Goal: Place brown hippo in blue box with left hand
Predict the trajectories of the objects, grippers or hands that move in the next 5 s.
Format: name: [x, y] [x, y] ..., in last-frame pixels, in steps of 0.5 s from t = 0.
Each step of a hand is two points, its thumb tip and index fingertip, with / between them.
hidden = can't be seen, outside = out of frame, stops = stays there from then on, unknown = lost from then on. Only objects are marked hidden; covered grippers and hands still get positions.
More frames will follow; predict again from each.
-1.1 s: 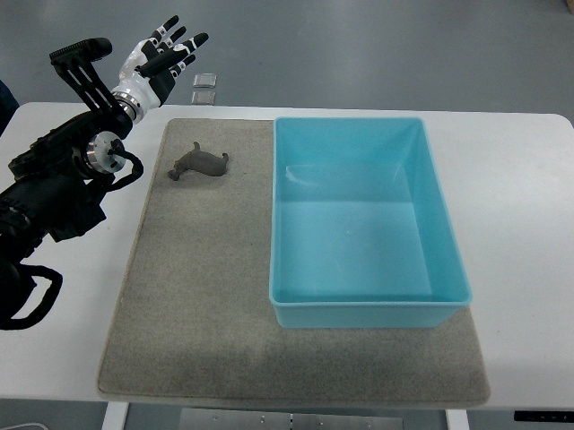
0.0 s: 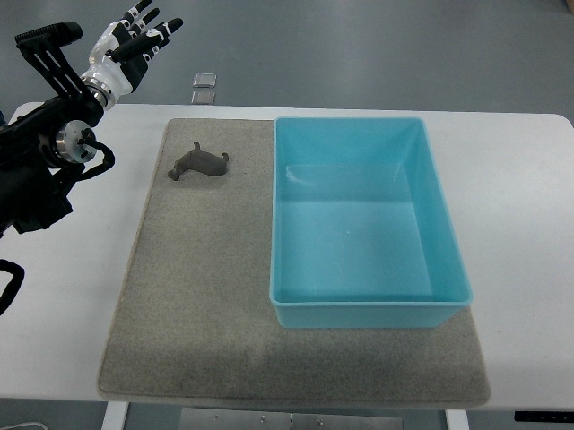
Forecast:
brown toy hippo: [201, 162] [201, 162] [201, 162] [201, 162] [201, 162] [201, 162] [200, 164] [199, 165] [208, 137] [253, 131] [300, 130]
left black-and-white robot hand: [181, 21]/[149, 1] [208, 78]/[192, 38] [227, 129]/[227, 73] [216, 153]/[231, 101] [206, 178]/[234, 129] [199, 187]/[232, 143] [198, 183]/[222, 152] [202, 177]/[217, 157] [212, 151]/[225, 129] [255, 146]/[272, 123] [301, 145]/[322, 123]

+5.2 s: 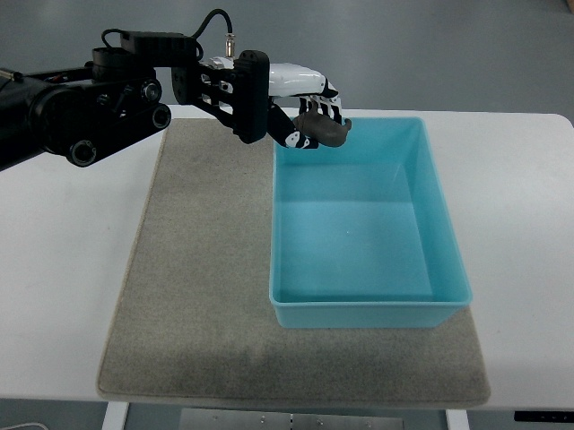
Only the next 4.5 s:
brown toy hippo: [317, 129] [339, 162] [361, 195] [372, 222] stops
left black-and-white robot hand: [317, 145]/[340, 123] [338, 178]/[361, 156] [359, 210]/[383, 190] [352, 211]/[391, 182] [341, 181]/[375, 147] [284, 92]/[296, 30] [256, 46]/[227, 1] [237, 23]/[198, 0] [220, 8]/[190, 0] [211, 5]/[188, 1]

